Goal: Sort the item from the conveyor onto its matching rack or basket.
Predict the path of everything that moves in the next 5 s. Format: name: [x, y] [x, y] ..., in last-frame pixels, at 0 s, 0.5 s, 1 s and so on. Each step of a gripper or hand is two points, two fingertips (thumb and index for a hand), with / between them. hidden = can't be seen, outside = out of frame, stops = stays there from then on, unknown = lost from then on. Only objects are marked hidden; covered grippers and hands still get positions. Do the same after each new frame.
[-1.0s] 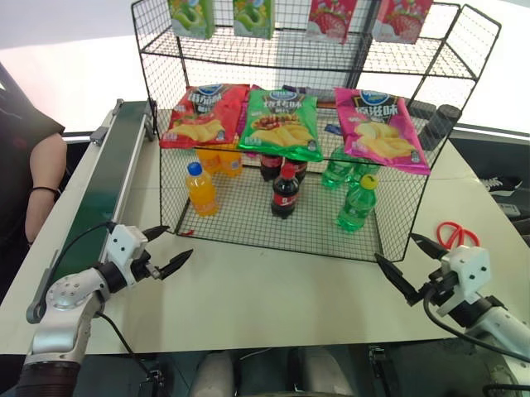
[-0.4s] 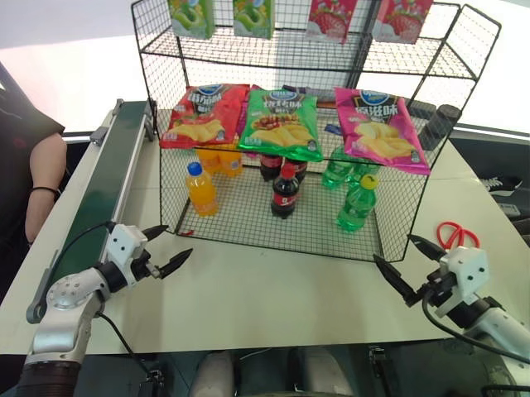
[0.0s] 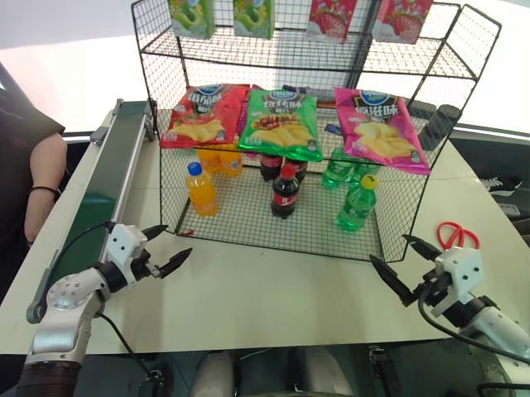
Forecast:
green soda bottle with yellow cap: [357, 204] [357, 204] [357, 204] [357, 204] [352, 207] [246, 217] [47, 96] [109, 84] [107, 99] [102, 116] [91, 137]
left gripper: [168, 225]/[193, 247] [169, 226]/[195, 247] [171, 224]/[196, 246] [171, 225]/[196, 246] [171, 224]/[197, 245] [172, 222]/[198, 243] [160, 217]/[190, 232] [89, 202]/[125, 201] [61, 201]/[106, 197] [40, 197]/[95, 191] [40, 197]/[95, 191]
right gripper: [369, 254]/[402, 235] [369, 254]/[401, 234] [366, 251]/[397, 232] [362, 251]/[393, 230] [360, 250]/[392, 230] [359, 251]/[391, 232] [349, 246]/[379, 224] [329, 241]/[356, 218] [292, 245]/[315, 214] [258, 251]/[277, 215] [248, 261]/[264, 218]
human hand: outside outside outside [352, 197]/[374, 187] [347, 206]/[362, 198] [225, 197]/[241, 177] [20, 69]/[36, 66] [89, 65]/[101, 62] outside outside outside

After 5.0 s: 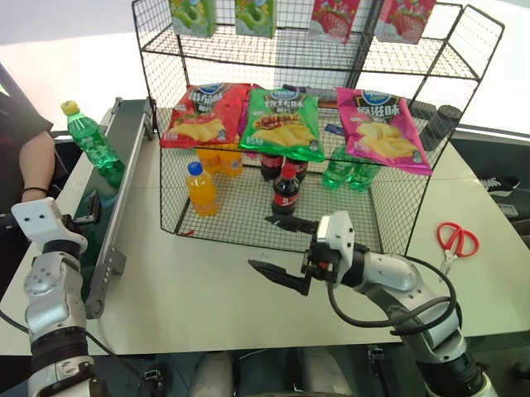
green soda bottle with yellow cap: [91, 137] [79, 165] [60, 198] [65, 191] [171, 194] [230, 214] [263, 225] [297, 226] [348, 213] [361, 204] [361, 203]
left gripper: [40, 197]/[95, 191] [41, 200]/[97, 195] [46, 201]/[94, 197] [60, 194]/[96, 189] [169, 201]/[200, 208] [226, 215]/[250, 234] [262, 220]/[278, 251] [269, 213]/[287, 258] [259, 217]/[276, 253] [260, 218]/[275, 254] [264, 221]/[279, 259]
right gripper: [248, 261]/[264, 218] [248, 265]/[264, 222] [247, 270]/[263, 225] [249, 270]/[265, 226] [260, 251]/[279, 213] [257, 243]/[277, 209] [256, 239]/[277, 209] [278, 230]/[302, 209] [331, 206]/[362, 202] [347, 194]/[379, 197] [348, 191]/[383, 192]

